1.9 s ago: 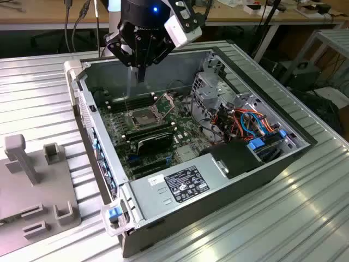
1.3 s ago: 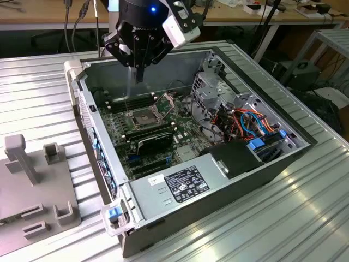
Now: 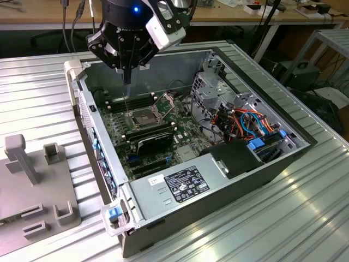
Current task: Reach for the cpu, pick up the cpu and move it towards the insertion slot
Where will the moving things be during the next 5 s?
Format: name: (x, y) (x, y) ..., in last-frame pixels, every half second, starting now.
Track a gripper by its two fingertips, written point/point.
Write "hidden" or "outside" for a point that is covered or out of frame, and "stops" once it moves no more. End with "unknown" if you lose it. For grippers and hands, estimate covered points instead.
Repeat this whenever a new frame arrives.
gripper: (126, 85)/(126, 86) (123, 86)/(123, 86) (119, 87)/(119, 87) (116, 87)/(116, 87) (112, 88)/(112, 88) (109, 88)/(109, 88) (106, 89)/(106, 89) (104, 89)/(103, 89) (101, 90)/(100, 90) (98, 90)/(98, 90) (96, 91)/(95, 91)

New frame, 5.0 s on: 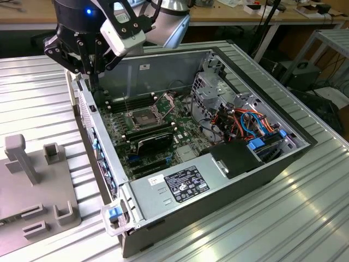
gripper: (96, 91)/(95, 91) (93, 91)/(92, 91) (90, 92)/(90, 92) (87, 92)/(87, 92) (83, 93)/(83, 93) (79, 93)/(79, 93) (76, 94)/(75, 94) (72, 95)/(72, 95) (68, 95)/(68, 95) (65, 96)/(65, 96) (61, 97)/(61, 97)

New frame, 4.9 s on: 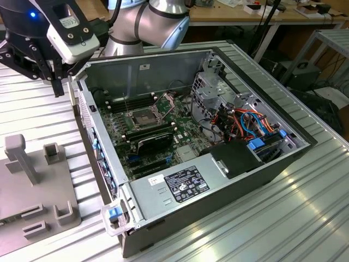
gripper: (62, 96)/(62, 96) (58, 97)/(58, 97) (55, 98)/(54, 98) (51, 98)/(51, 98) (48, 99)/(47, 99) (44, 100)/(43, 100) (38, 101)/(37, 101) (31, 104)/(31, 104) (23, 108)/(23, 108) (15, 112)/(14, 112) (5, 117)/(4, 117)

